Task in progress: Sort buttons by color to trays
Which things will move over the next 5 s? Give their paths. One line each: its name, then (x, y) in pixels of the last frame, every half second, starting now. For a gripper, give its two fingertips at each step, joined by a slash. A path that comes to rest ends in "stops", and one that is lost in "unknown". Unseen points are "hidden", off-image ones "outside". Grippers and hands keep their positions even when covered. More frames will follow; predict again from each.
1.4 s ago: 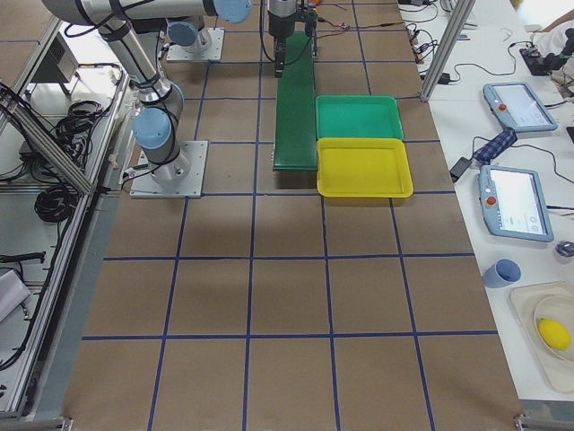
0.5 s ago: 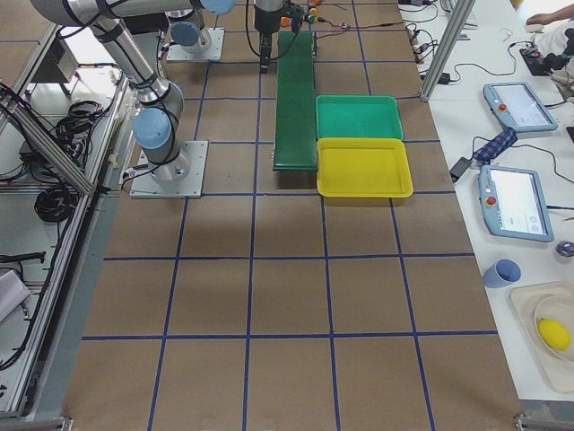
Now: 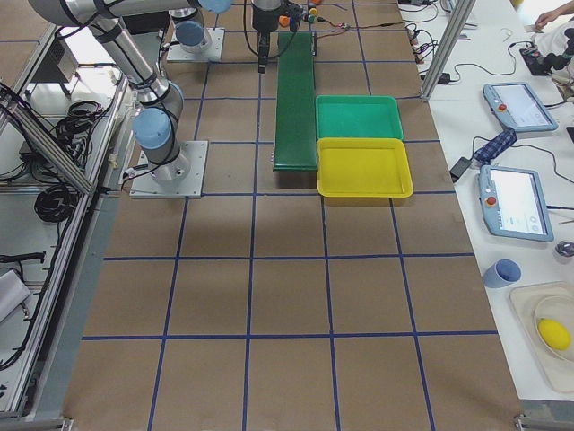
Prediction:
orange cylinder: (283, 21) (283, 21) (283, 21) (283, 21) (283, 21) (283, 21) hidden hidden (302, 18) (296, 30) (293, 38)
robot's left gripper: outside outside outside (286, 3)/(281, 13) (286, 11)/(276, 17) (290, 15)/(278, 20) (289, 19)/(281, 22) (296, 16)/(288, 18) (305, 17)/(296, 19) (302, 33)/(292, 33) (301, 36)/(287, 36)

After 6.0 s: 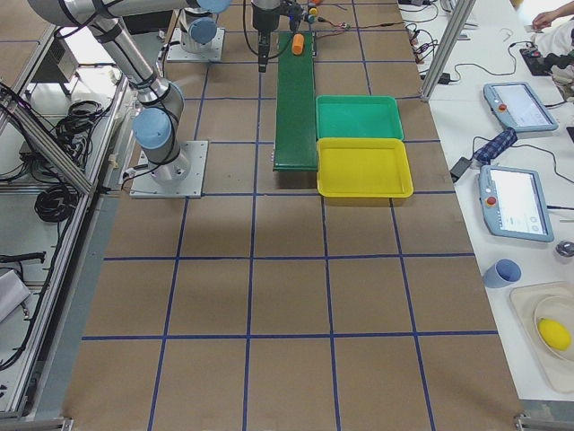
orange cylinder: (298, 44) (297, 46) (296, 48) (296, 50) (296, 53) (296, 55) (296, 57) (296, 59) (296, 62) stops
green push button: (311, 19) hidden hidden hidden hidden hidden hidden (289, 35) (291, 43) (291, 48) (291, 50)
robot's left gripper: (312, 2)/(297, 8) (316, 9)/(303, 17) (313, 15)/(302, 22) (311, 21)/(302, 25) (310, 18)/(304, 20) (314, 16)/(307, 18) (301, 28)/(293, 27) (296, 42)/(287, 41) (304, 37)/(287, 37) (310, 16)/(294, 20) (319, 3)/(304, 8)

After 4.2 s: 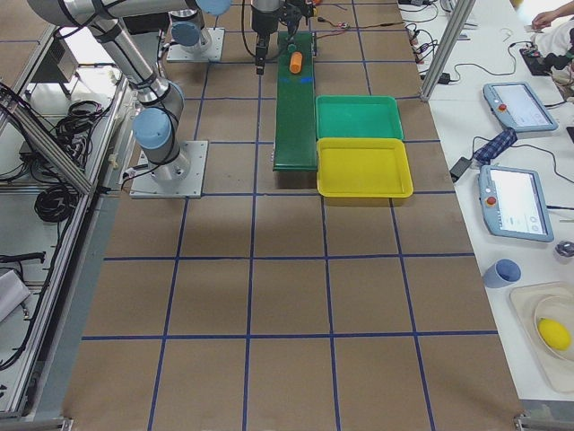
orange cylinder: (296, 63) (296, 65) (296, 67) (296, 69) (296, 72) (295, 74) (295, 77) (296, 79) (296, 81) (296, 84) (296, 86)
green push button: (291, 47) (291, 49) (291, 51) (291, 53) (291, 55) (291, 57) (291, 60) (291, 62) (291, 64) stops
yellow push button: (313, 12) (313, 12) (313, 12) (313, 11) (313, 10) (314, 9) (310, 14) (302, 27) (298, 35) (296, 40) (294, 46)
robot's left gripper: (307, 27)/(290, 30) (313, 7)/(298, 12) (323, 0)/(309, 5) (324, 7)/(312, 11) (319, 16)/(311, 18) (317, 16)/(312, 16) (317, 14)/(311, 14) (309, 31)/(303, 30) (299, 44)/(291, 42) (302, 35)/(285, 35) (304, 13)/(289, 18)
robot's right gripper: (263, 56)/(260, 74) (264, 57)/(260, 74) (266, 58)/(262, 75) (266, 60)/(262, 77) (273, 57)/(269, 75) (276, 60)/(273, 77) (278, 62)/(274, 80) stops

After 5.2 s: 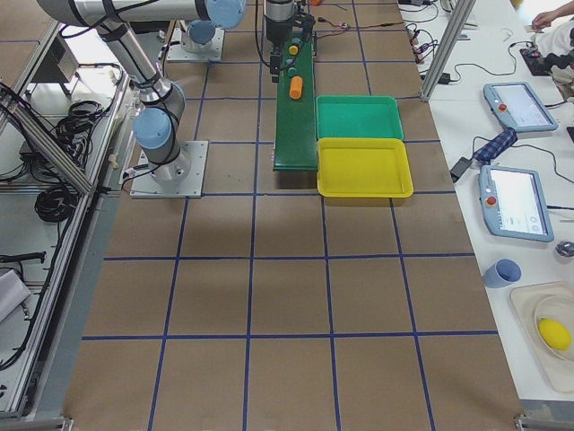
orange cylinder: (296, 87) (296, 90) (296, 93) (296, 96) (296, 99) (296, 101) (296, 104) (296, 107) (296, 110) (296, 113) (296, 116)
green push button: (291, 69) (291, 72) (291, 74) (291, 77) (291, 79) (291, 82) (291, 84) (291, 87) (291, 90) (291, 92) (291, 95)
yellow push button: (293, 48) (294, 51) (294, 53) (294, 55) (294, 58) (294, 60) (294, 63) (294, 66) (294, 69) (293, 71) hidden
robot's left gripper: (305, 9)/(290, 15) outside/(299, 6) outside outside (322, 3)/(310, 2) (320, 3)/(312, 2) (317, 13)/(307, 11) (305, 30)/(295, 29) (295, 44)/(284, 43) (304, 31)/(285, 32) (306, 7)/(291, 11)
robot's right gripper: (280, 64)/(276, 82) (283, 66)/(278, 83) (288, 67)/(278, 84) (287, 69)/(275, 84) (289, 71)/(275, 85) (291, 71)/(274, 84) (290, 74)/(272, 86) (293, 75)/(274, 84) (302, 78)/(282, 87) (308, 82)/(287, 89) (309, 86)/(289, 93)

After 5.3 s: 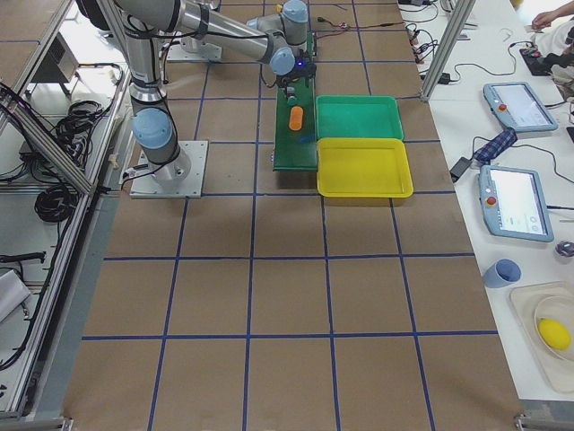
orange cylinder: (296, 119) (296, 121) (296, 124) (296, 127) (296, 131) (296, 134) (296, 137) (296, 141) (296, 144) (296, 147) (297, 150)
green push button: (291, 97) (292, 98) (293, 100) (294, 101) (308, 93) (321, 102) (330, 110) (332, 119) stops
yellow push button: hidden hidden hidden hidden (293, 85) (293, 88) (293, 90) (293, 93) (293, 95) (293, 98) (293, 101)
robot's left gripper: (306, 1)/(295, 9) (298, 2)/(296, 11) (298, 8)/(299, 17) (299, 12)/(300, 20) (298, 13)/(298, 17) (302, 11)/(300, 15) (306, 13)/(302, 17) (311, 21)/(304, 22) (303, 42)/(295, 41) (301, 51)/(291, 50) (314, 23)/(296, 24)
robot's right gripper: (306, 88)/(286, 95) (303, 94)/(283, 99) (299, 103)/(281, 105) (297, 103)/(287, 104) (320, 91)/(312, 95) (330, 101)/(325, 108) (334, 109)/(331, 116) (336, 103)/(330, 116) (323, 91)/(313, 104) (309, 91)/(289, 98) (313, 93)/(291, 98)

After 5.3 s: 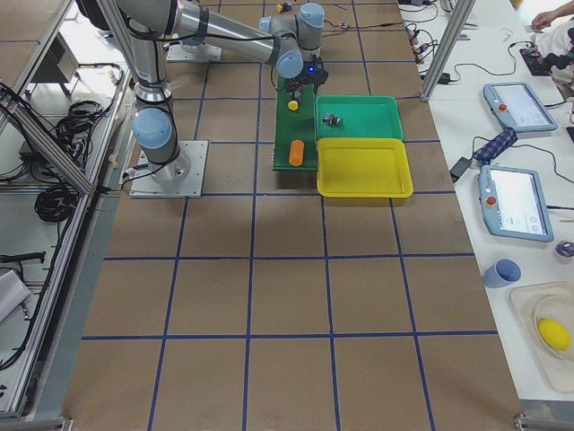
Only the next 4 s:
orange cylinder: (297, 153) (297, 157) (297, 161) (293, 172) (285, 191) (283, 198) stops
yellow push button: (293, 102) (293, 105) (293, 108) (296, 110) (301, 110) (314, 121) (332, 140) (338, 154) (338, 165)
robot's left gripper: outside/(297, 3) outside outside/(284, 6) (285, 8)/(284, 15) (286, 11)/(286, 15) (293, 8)/(290, 11) (304, 16)/(299, 18) (305, 34)/(298, 35) (301, 49)/(292, 49)
robot's right gripper: (314, 95)/(293, 99) (308, 99)/(287, 103) (305, 101)/(285, 104) (299, 108)/(285, 110) (301, 108)/(291, 110) (315, 113)/(306, 117) (338, 138)/(331, 145) (346, 149)/(341, 157) (346, 139)/(337, 154)

